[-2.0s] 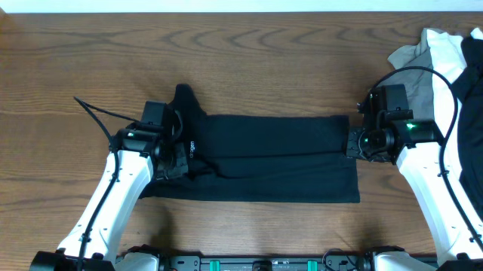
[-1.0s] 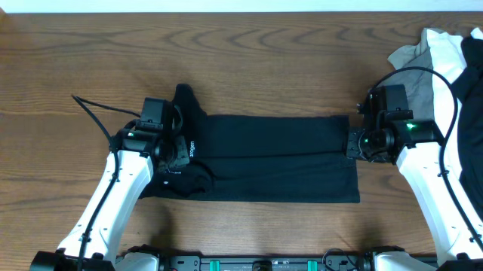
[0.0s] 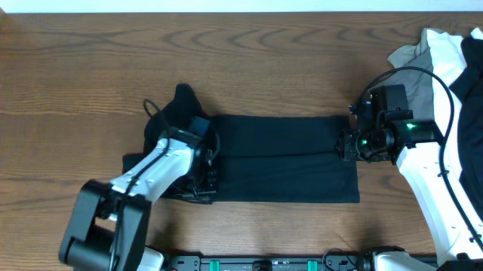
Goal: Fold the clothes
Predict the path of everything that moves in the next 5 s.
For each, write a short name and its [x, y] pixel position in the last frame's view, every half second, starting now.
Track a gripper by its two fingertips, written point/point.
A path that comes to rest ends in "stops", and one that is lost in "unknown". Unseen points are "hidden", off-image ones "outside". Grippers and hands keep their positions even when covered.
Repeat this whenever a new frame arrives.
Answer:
robot's left gripper: [206, 199]/[209, 199] [210, 196]/[210, 196] [210, 172]/[213, 172] [204, 176]/[210, 176] [203, 179]/[211, 179] [201, 180]/[212, 180] [206, 181]/[207, 181] [198, 183]/[213, 182] [200, 183]/[212, 182] [202, 184]/[212, 183] [206, 186]/[207, 185]

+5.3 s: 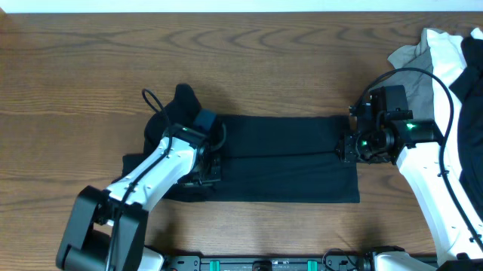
robot's left gripper: [208, 180]/[209, 180] [202, 167]/[213, 167] [199, 166]/[213, 166] [153, 107]/[177, 103] [157, 94]/[177, 90] [168, 104]/[182, 102] [178, 105]/[179, 105] [169, 94]/[186, 92] [183, 97]/[197, 96] [189, 99]/[189, 99] [189, 101]/[189, 101]
robot's right gripper: [338, 150]/[355, 151] [338, 149]/[354, 150] [338, 149]/[355, 150] [337, 148]/[355, 150] [337, 148]/[355, 150] [337, 148]/[355, 150] [336, 120]/[351, 121] [327, 129]/[344, 130] [327, 130]/[344, 131] [327, 120]/[345, 121] [334, 110]/[352, 113]

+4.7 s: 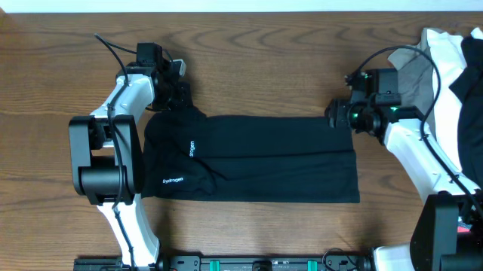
black t-shirt: [240, 157] [240, 157] [240, 157] [240, 156] [240, 156] [240, 156] [240, 156] [240, 155] [240, 158] [239, 164] [239, 169]
robot's left gripper: [189, 101]/[189, 101] [189, 101]/[189, 101] [189, 102]/[189, 102] [189, 102]/[189, 102] [189, 102]/[189, 102] [189, 102]/[189, 102] [189, 103]/[189, 103] [187, 101]/[188, 100] [181, 106]/[182, 106] [174, 136]/[174, 136] [173, 152]/[174, 152]
robot's right gripper: [329, 111]/[349, 113] [330, 114]/[348, 117] [329, 112]/[347, 115] [330, 109]/[349, 113] [337, 109]/[357, 114] [336, 110]/[355, 114] [336, 111]/[345, 113] [345, 112]/[345, 112] [357, 113]/[357, 113] [368, 133]/[368, 133] [368, 141]/[368, 141]

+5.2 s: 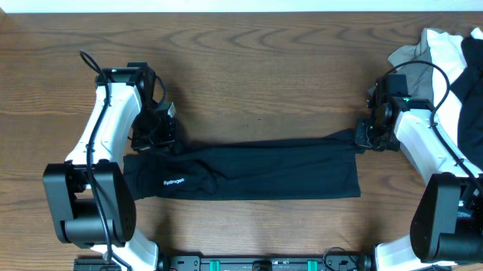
robot's left gripper: [174, 155]/[174, 155] [174, 160]/[175, 160] [174, 163]/[175, 163] [169, 184]/[183, 181] [168, 168]/[177, 166] [172, 158]/[187, 156] [172, 164]/[173, 164] [152, 184]/[153, 184] [145, 186]/[149, 185] [146, 174]/[151, 173] [166, 170]/[167, 170]
robot's right gripper: [368, 144]/[368, 144] [364, 147]/[368, 148] [348, 135]/[352, 136] [339, 132]/[344, 133] [340, 133]/[345, 133] [340, 133]/[345, 134] stops

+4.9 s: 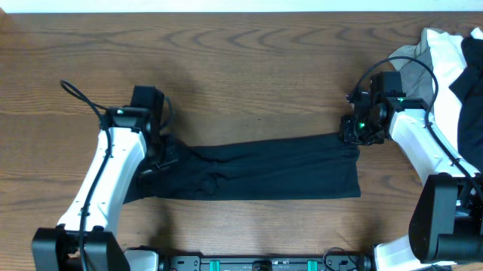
black t-shirt: [240, 170] [240, 170] [240, 169] [240, 169] [240, 169] [242, 169] [254, 168] [274, 164] [267, 165] [253, 166] [248, 166]
robot's left gripper: [163, 165]/[163, 165] [152, 173]/[153, 173] [149, 172]/[150, 172] [149, 174]/[150, 174] [149, 174]/[150, 174] [149, 176]/[150, 175] [144, 169]/[146, 168] stops
robot's right gripper: [341, 136]/[347, 137] [341, 138]/[348, 139] [359, 142]/[376, 147] [356, 143]/[374, 149] [343, 150]/[362, 157] [349, 155]/[349, 155] [355, 156]/[355, 156] [395, 142]/[395, 142] [351, 142]/[351, 142] [311, 148]/[311, 148] [280, 152]/[286, 151]

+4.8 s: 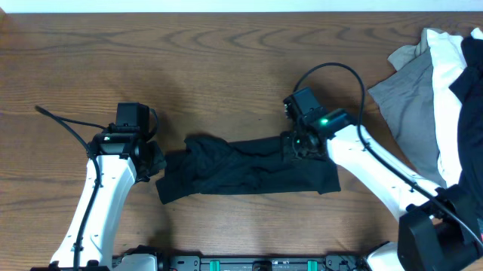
robot's right gripper: [292, 151]/[292, 151] [276, 154]/[286, 153] [295, 148]/[308, 145] [296, 147]/[311, 144] [297, 146]/[312, 144] [306, 157]/[320, 156] [310, 166]/[318, 166] [287, 167]/[287, 167] [270, 180]/[280, 174] [273, 164]/[284, 158] [274, 155]/[285, 150]

